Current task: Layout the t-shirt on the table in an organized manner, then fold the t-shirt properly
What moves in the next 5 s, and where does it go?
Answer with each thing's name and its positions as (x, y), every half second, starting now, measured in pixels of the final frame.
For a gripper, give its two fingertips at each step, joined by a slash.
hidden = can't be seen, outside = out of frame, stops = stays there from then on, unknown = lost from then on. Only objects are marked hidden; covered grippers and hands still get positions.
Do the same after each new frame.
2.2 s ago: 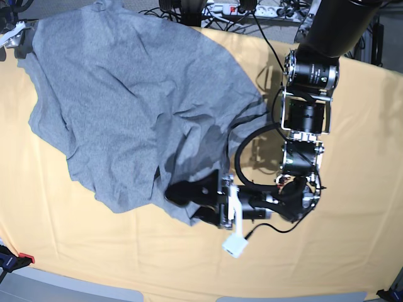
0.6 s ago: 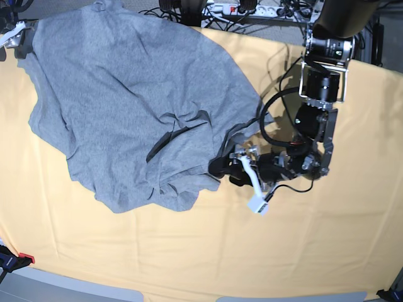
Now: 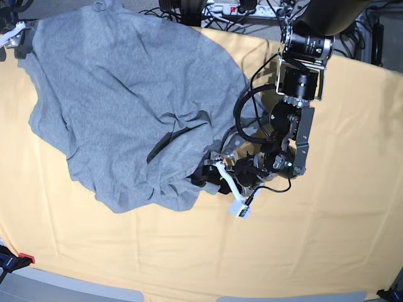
grey t-shirt: (133, 104) (134, 104) (137, 109) (140, 113) (142, 115) (142, 115) (142, 115) (142, 115) (142, 115) (146, 115) (153, 114)
robot's left gripper: (222, 187)/(200, 180) (222, 189)/(216, 187) (228, 215)/(228, 215) (266, 234)/(266, 233) (267, 250)/(257, 245) (281, 234)/(266, 223) (292, 174)/(283, 166) (281, 134)/(271, 119) (264, 130)/(251, 116) (264, 116)/(264, 115) (287, 79)/(287, 78)
robot's right gripper: (26, 60)/(8, 63) (26, 60)/(8, 63) (26, 60)/(8, 63) (39, 62)/(21, 68) (41, 64)/(23, 70) (42, 64)/(24, 70) (42, 64)/(24, 70) (42, 64)/(24, 70) (42, 64)/(24, 70) (40, 73)/(22, 80) (40, 75)/(22, 82)

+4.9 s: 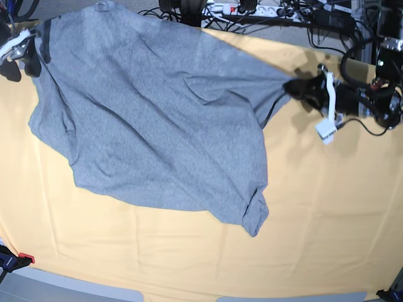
grey t-shirt: (151, 115) (160, 111) (172, 107) (177, 105) (178, 105) stops
robot's left gripper: (288, 90)/(288, 89) (305, 71)/(304, 70) (336, 58)/(335, 58) (322, 23)/(322, 23) (344, 31)/(343, 30) (353, 38)/(332, 25) (358, 77)/(337, 64) (369, 113)/(346, 98) (344, 139)/(322, 121) (295, 148)/(275, 123) (294, 147)/(274, 123)
robot's right gripper: (40, 76)/(22, 82) (40, 75)/(22, 82) (40, 75)/(22, 82) (38, 77)/(20, 83) (38, 77)/(20, 83) (51, 105)/(33, 114) (63, 146)/(46, 149) (66, 159)/(53, 160) (80, 156)/(65, 159) (77, 159)/(63, 161) (77, 164)/(76, 164)

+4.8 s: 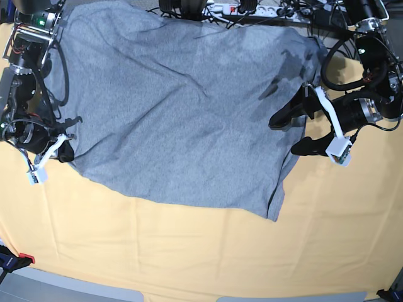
grey t-shirt: (176, 108) (179, 108) (195, 106) (198, 103) (200, 102) (200, 102) (199, 102) (196, 103) (190, 105) (186, 108) (185, 109)
robot's right gripper: (76, 162)/(74, 162) (86, 137)/(84, 138) (113, 87)/(111, 88) (133, 45)/(118, 68) (127, 98)/(107, 118) (121, 120)/(104, 130) (123, 124)/(122, 126) (118, 148)/(117, 148) (84, 175)/(83, 176) (66, 198)/(65, 198) (83, 212)/(82, 213)

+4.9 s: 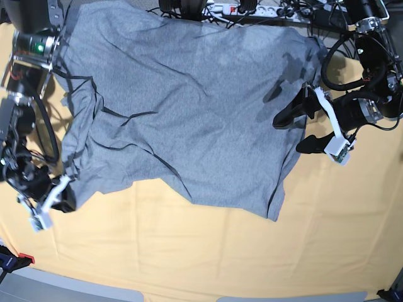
grey t-shirt: (185, 109) (183, 110) (182, 111) (179, 112) (176, 111) (176, 111) (176, 111) (173, 111) (169, 109) stops
robot's left gripper: (299, 146)/(277, 122) (302, 146)/(280, 123) (304, 148)/(282, 126) (318, 153)/(293, 135) (347, 164)/(320, 149) (362, 167)/(335, 153) (362, 166)/(335, 153) (362, 167)/(335, 154) (373, 173)/(345, 167) (341, 200)/(320, 199) (300, 208)/(284, 212)
robot's right gripper: (77, 211)/(76, 211) (70, 225)/(69, 225) (60, 239)/(59, 239) (59, 232)/(37, 233) (58, 194)/(41, 196) (56, 141)/(39, 142) (65, 145)/(62, 145) (50, 158)/(49, 158) (37, 168)/(35, 168) (37, 165)/(36, 165) (37, 165)/(36, 165)

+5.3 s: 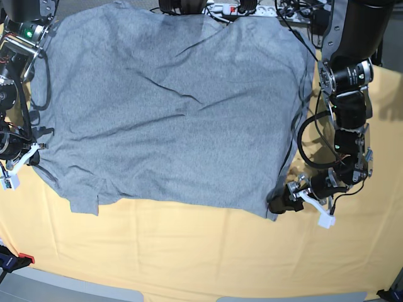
grey t-shirt: (168, 109) (168, 109) (173, 119) (173, 127) (170, 127) (168, 123) stops
robot's left gripper: (289, 200)/(272, 205) (274, 197)/(273, 197) (291, 231)/(290, 231) (295, 241)/(294, 241) (277, 232)/(275, 232) (283, 217)/(282, 217) (296, 220)/(284, 218) (317, 214)/(305, 215) (331, 187)/(325, 190) (331, 172)/(323, 171) (331, 172)/(323, 172)
robot's right gripper: (39, 166)/(37, 166) (40, 166)/(38, 166) (39, 176)/(38, 176) (30, 200)/(28, 200) (30, 194)/(29, 194) (33, 176)/(32, 176) (37, 182)/(26, 181) (46, 180)/(29, 183) (41, 138)/(23, 141) (51, 80)/(36, 81) (54, 44)/(41, 44)

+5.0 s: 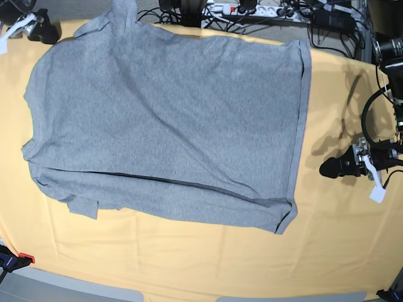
robot's right gripper: (54, 44)/(41, 44) (66, 39)/(54, 39) (83, 37)/(71, 39) (97, 34)/(89, 36) (91, 36)/(79, 40) (89, 32)/(78, 36) (84, 34)/(83, 34) (71, 29)/(70, 30) (76, 9)/(75, 9) outside outside

